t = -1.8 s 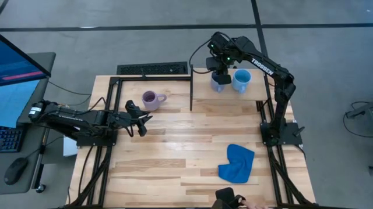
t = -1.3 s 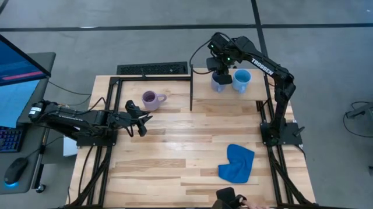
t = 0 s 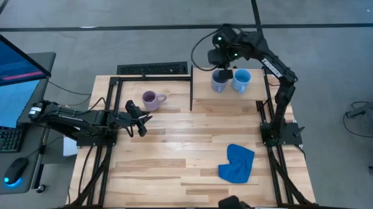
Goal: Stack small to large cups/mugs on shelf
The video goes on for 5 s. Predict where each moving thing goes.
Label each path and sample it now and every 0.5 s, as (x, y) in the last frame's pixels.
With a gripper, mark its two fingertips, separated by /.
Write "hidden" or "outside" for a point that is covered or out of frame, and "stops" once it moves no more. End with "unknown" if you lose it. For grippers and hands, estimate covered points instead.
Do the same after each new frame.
robot's right gripper: (214, 64)/(214, 60) (218, 79)/(218, 75) (224, 106)/(223, 102) (228, 118)/(227, 114) (228, 125)/(227, 121) (229, 128)/(228, 124) stops

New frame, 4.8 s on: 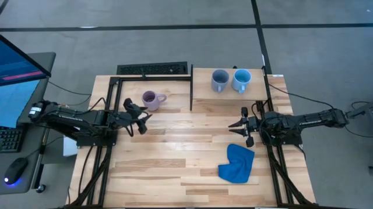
robot's left gripper: (148, 108)/(152, 114) (148, 109)/(153, 115) (137, 93)/(143, 96) (128, 88)/(135, 89) (136, 93)/(143, 95) (137, 96)/(144, 99) (141, 95)/(148, 98) (143, 95)/(149, 98) (144, 94)/(150, 97) (144, 93)/(149, 96) (146, 94)/(148, 95)

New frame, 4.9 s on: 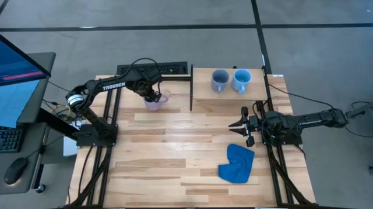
lilac mug: (154, 101) (160, 107) (167, 116) (178, 127) (189, 136) (196, 139) stops
robot's left gripper: (146, 94)/(148, 95) (150, 99)/(151, 99) (158, 106)/(159, 107) (174, 114)/(174, 114) (186, 122)/(186, 122) (195, 126)/(195, 126) (199, 127)/(199, 128) (201, 129)/(201, 129) (201, 128)/(200, 129) (203, 126)/(200, 131) (214, 118)/(211, 125)

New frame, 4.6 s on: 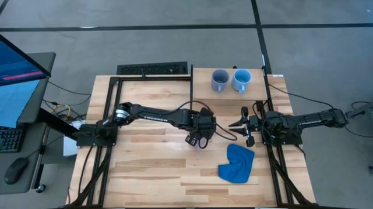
robot's left gripper: (206, 125)/(202, 131) (214, 114)/(212, 121) (211, 106)/(207, 114) (203, 87)/(203, 96) (187, 75)/(189, 85) (144, 77)/(150, 86) (136, 95)/(140, 102) (136, 104)/(139, 111) (136, 107)/(139, 113) stops
robot's right gripper: (229, 130)/(228, 126) (229, 130)/(228, 126) (229, 131)/(228, 127) (231, 137)/(229, 133) (231, 139)/(230, 135) (231, 138)/(230, 134) (231, 138)/(230, 134) (231, 138)/(230, 134) (231, 138)/(230, 134) (231, 138)/(230, 134) (237, 130)/(236, 126)

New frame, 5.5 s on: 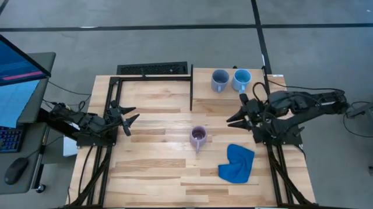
robot's right gripper: (229, 126)/(227, 122) (211, 126)/(210, 121) (208, 126)/(206, 116) (207, 125)/(206, 114) (202, 123)/(203, 113) (201, 127)/(202, 118) (199, 134)/(200, 125) (199, 132)/(200, 126) stops

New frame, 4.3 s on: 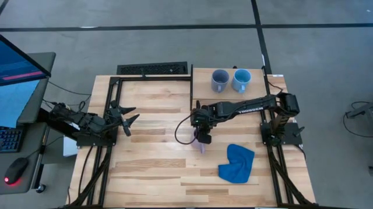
lilac mug: (199, 138) (199, 138) (199, 138) (199, 138) (199, 138) (199, 138) (200, 138) (202, 134) (206, 123) (207, 108) (202, 94)
robot's right gripper: (199, 130)/(199, 128) (200, 130)/(200, 129) (200, 130)/(200, 128) (200, 130)/(200, 128) (200, 130)/(200, 128) (200, 130)/(200, 128) (200, 130)/(200, 129) (201, 128)/(201, 127) (207, 113)/(207, 112) (207, 98)/(207, 97) (204, 79)/(205, 78)

